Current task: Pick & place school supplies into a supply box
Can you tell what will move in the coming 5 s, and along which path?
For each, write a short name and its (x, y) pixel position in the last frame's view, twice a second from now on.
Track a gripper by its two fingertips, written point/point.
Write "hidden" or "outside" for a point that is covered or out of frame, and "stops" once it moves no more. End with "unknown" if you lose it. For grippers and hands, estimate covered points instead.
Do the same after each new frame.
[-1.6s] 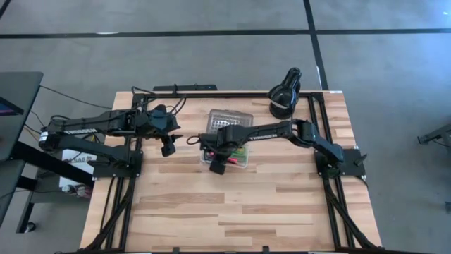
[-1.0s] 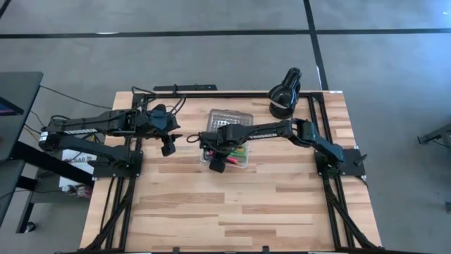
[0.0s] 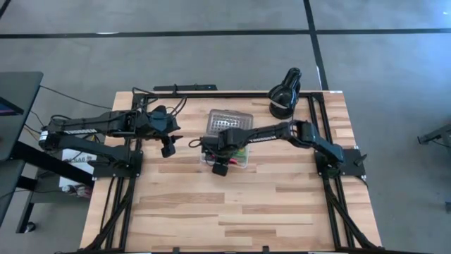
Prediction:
plastic supply box with gray lid: (227, 138) (228, 150) (229, 162) (230, 174) stops
robot's left gripper: (181, 129)/(183, 136) (181, 129)/(183, 136) (181, 129)/(183, 136) (185, 127)/(186, 134) (188, 129)/(188, 137) (199, 136)/(199, 143) (206, 132)/(205, 139) (207, 126)/(207, 132) (211, 131)/(209, 137) (214, 137)/(213, 142) (213, 142)/(211, 147)
robot's right gripper: (221, 160)/(222, 158) (221, 168)/(222, 165) (228, 185)/(228, 182) (231, 199)/(232, 196) (224, 195)/(226, 193) (229, 211)/(232, 210) (236, 216)/(239, 215) (229, 211)/(240, 209) (229, 211)/(240, 208) (229, 220)/(240, 217) (231, 218)/(241, 214)

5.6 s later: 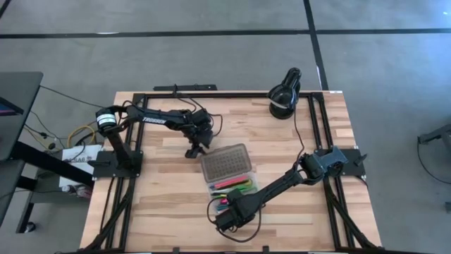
robot's left gripper: (209, 149)/(207, 154) (209, 149)/(206, 155) (210, 156)/(207, 161) (212, 164)/(208, 170) (214, 167)/(210, 173) (216, 170)/(212, 176) (217, 164)/(214, 170) (214, 156)/(211, 162) (205, 144)/(203, 151) stops
robot's right gripper: (237, 213)/(247, 207) (239, 210)/(249, 204) (239, 208)/(248, 203) (238, 207)/(247, 201) (236, 205)/(244, 198) (232, 200)/(240, 193) (231, 199)/(239, 191) (220, 177)/(227, 170) (217, 178)/(224, 171) stops

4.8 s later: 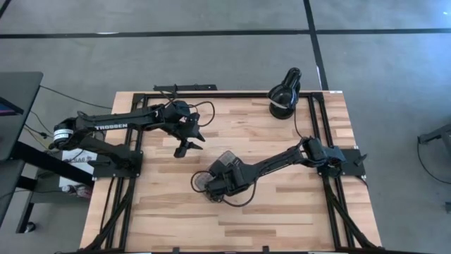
plastic supply box with gray lid: (224, 177) (224, 177) (225, 177) (225, 177) (225, 177) (225, 177) (225, 175) (224, 173) (223, 170) (223, 168) (226, 166)
robot's left gripper: (205, 142)/(203, 148) (205, 142)/(202, 149) (205, 142)/(203, 148) (196, 151)/(193, 157) (199, 158)/(196, 164) (203, 158)/(202, 164) (204, 166)/(203, 172) (206, 171)/(205, 177) (207, 172)/(206, 179) (209, 170)/(207, 176) (212, 172)/(210, 178)
robot's right gripper: (217, 179)/(224, 172) (217, 181)/(224, 174) (219, 175)/(226, 168) (234, 193)/(241, 185) (237, 198)/(244, 191) (238, 197)/(245, 189) (239, 184)/(245, 178) (243, 176)/(249, 171) (241, 167)/(247, 161) (243, 162)/(248, 156) (248, 157)/(253, 152)

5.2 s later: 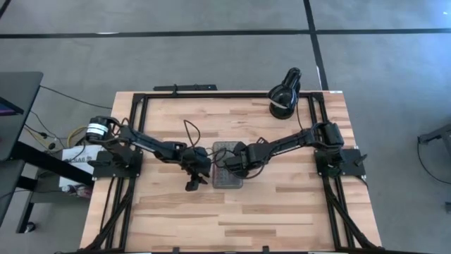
robot's left gripper: (210, 177)/(208, 183) (210, 165)/(210, 171) (213, 153)/(213, 159) (212, 163)/(212, 169) (214, 165)/(214, 171) (215, 166)/(215, 172) (215, 166)/(215, 172) (217, 130)/(218, 137) (195, 111)/(197, 120) (185, 117)/(185, 126) (177, 122)/(178, 129)
robot's right gripper: (248, 158)/(253, 152) (252, 162)/(256, 154) (258, 163)/(262, 155) (265, 168)/(268, 161) (264, 166)/(268, 159) (264, 164)/(268, 157) (263, 166)/(266, 158) (260, 145)/(264, 137) (274, 127)/(275, 117) (279, 126)/(279, 117) (290, 132)/(289, 124)

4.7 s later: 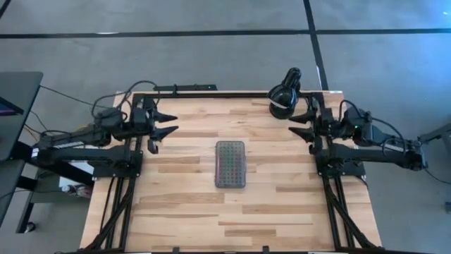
robot's left gripper: (178, 118)/(179, 125) (171, 124)/(172, 131) (168, 131)/(168, 138) (172, 137)/(172, 144) (174, 143)/(174, 149) stops
robot's right gripper: (288, 127)/(287, 118) (296, 133)/(295, 126) (290, 137)/(289, 130) (284, 143)/(283, 137) (282, 145)/(282, 139) (282, 140)/(282, 134) (281, 148)/(281, 140) stops

